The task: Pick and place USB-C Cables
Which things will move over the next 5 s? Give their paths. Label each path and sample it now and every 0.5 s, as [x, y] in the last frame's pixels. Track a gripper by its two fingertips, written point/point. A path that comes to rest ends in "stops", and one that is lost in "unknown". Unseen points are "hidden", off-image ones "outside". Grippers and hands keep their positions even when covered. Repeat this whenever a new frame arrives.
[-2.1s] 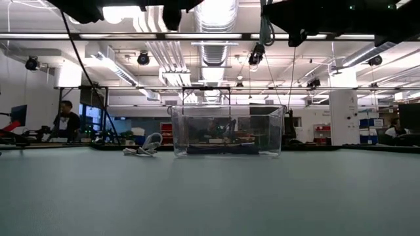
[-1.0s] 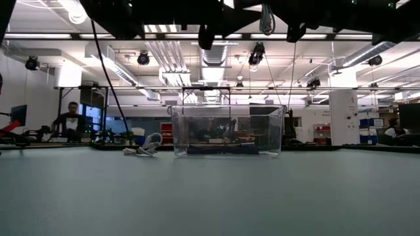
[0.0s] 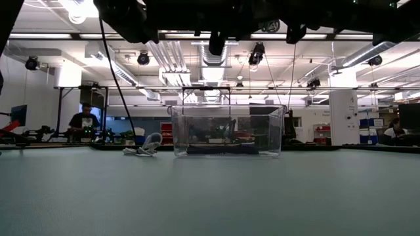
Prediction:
light grey bundled cable: [268, 11] [255, 12] [242, 14] [229, 11] [233, 15] [235, 41] [227, 72] [223, 86] [226, 105] [230, 112] [229, 119]
robot's left gripper: [275, 13]/[277, 10] [275, 17]/[277, 15] [247, 25]/[248, 23] [224, 21]/[225, 19] [224, 23]/[225, 21] [229, 52]/[230, 51] [216, 82]/[216, 81] [212, 94]/[212, 93] [215, 113]/[215, 113] [218, 123]/[218, 123] [218, 124]/[218, 124]
robot's right gripper: outside/[263, 1] outside/[266, 4] outside/[284, 7] outside/[289, 4] outside outside stops

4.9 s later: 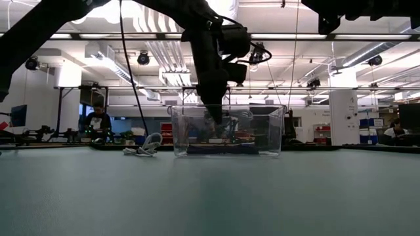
light grey bundled cable: [229, 118] [228, 123] [226, 134] [225, 145] [223, 150] stops
robot's left gripper: [218, 124]/[218, 124] [218, 131]/[218, 131] [219, 130]/[219, 130] [219, 131]/[219, 131] [221, 119]/[221, 118] [227, 65]/[227, 61] [187, 28]/[182, 17] [108, 67]/[104, 60] [10, 105]/[17, 104] outside outside
robot's right gripper: outside outside outside outside outside outside outside outside [303, 0]/[301, 3] stops

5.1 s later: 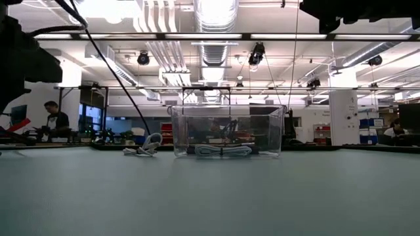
dark teal braided cable: hidden hidden [9, 157] [51, 131] [121, 88] [191, 46] [223, 21] [224, 18] stops
robot's left gripper: outside outside outside [2, 135]/[2, 135] [131, 44]/[131, 44] [209, 7]/[209, 7] outside outside outside outside outside
robot's right gripper: [302, 1]/[300, 3] [302, 2]/[300, 4] [302, 2]/[300, 4] [302, 2]/[300, 5] [302, 2]/[300, 4] outside outside [258, 7]/[256, 10] [239, 4]/[237, 11] [226, 0]/[225, 8] [225, 3]/[225, 5]

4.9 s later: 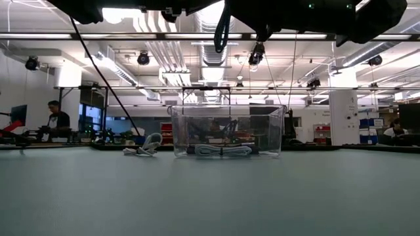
dark teal braided cable: [224, 18] [224, 18] [227, 20] [233, 25] [236, 25] [229, 30] [222, 55] [223, 79] [226, 100] [229, 119] [230, 126]
robot's left gripper: outside outside outside [211, 1]/outside [174, 16]/[175, 14] [158, 14]/[160, 12] [157, 11]/[158, 7] [155, 8]/[156, 4] [155, 9]/[156, 5] [150, 16]/[150, 13] [148, 19]/[148, 16]
robot's right gripper: [225, 3]/[225, 6] [225, 5]/[225, 5] [225, 7]/[225, 7] [230, 15]/[230, 15] [234, 18]/[234, 18] [227, 25]/[227, 25] [221, 57]/[221, 57] [222, 84]/[222, 84] [226, 101]/[226, 101] [229, 121]/[229, 121] [230, 127]/[230, 127]

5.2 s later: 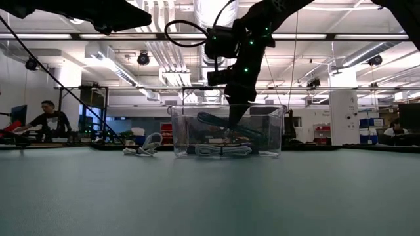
dark teal braided cable: [230, 126] [230, 126] [228, 135] [226, 149] stops
robot's left gripper: [148, 19]/[148, 16] [148, 19]/[148, 16] [148, 19]/[148, 16] [148, 19]/[148, 16] [148, 19]/[148, 16] [148, 19]/[148, 16] [148, 20]/[148, 17] [154, 25]/[154, 22] [156, 30]/[157, 27] [161, 59]/[163, 58] [140, 97]/[139, 96]
robot's right gripper: [230, 127]/[230, 127] [230, 127]/[230, 127] [230, 127]/[230, 127] [230, 128]/[230, 127] [229, 127]/[230, 126] [225, 111]/[226, 111] [225, 103]/[225, 102] [228, 74]/[228, 74] [240, 52]/[240, 53] [261, 57]/[261, 58] [272, 52]/[271, 54]

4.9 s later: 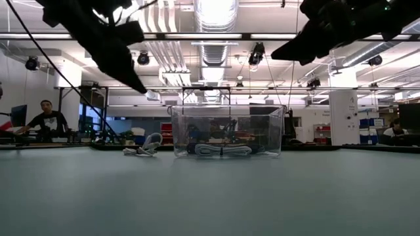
white looped cable: [144, 147] [144, 147] [145, 147] [148, 147] [149, 147] [147, 147] [153, 112] [165, 70] [173, 38] [170, 28] [177, 21]
robot's left gripper: [146, 90]/[146, 90] [131, 122]/[128, 123] [145, 144]/[140, 147] [146, 154]/[141, 157] [145, 156]/[142, 158] [143, 155]/[143, 155] [149, 116]/[149, 116] [161, 73]/[161, 73] [175, 30]/[175, 30] [172, 27]/[172, 27] [172, 28]/[172, 28]
robot's right gripper: [272, 53]/[271, 54] [272, 53]/[271, 54] [272, 53]/[271, 54] [272, 54]/[272, 55] [273, 54]/[272, 55] [273, 55]/[272, 56] [272, 54]/[271, 55] [270, 47]/[269, 48] stops

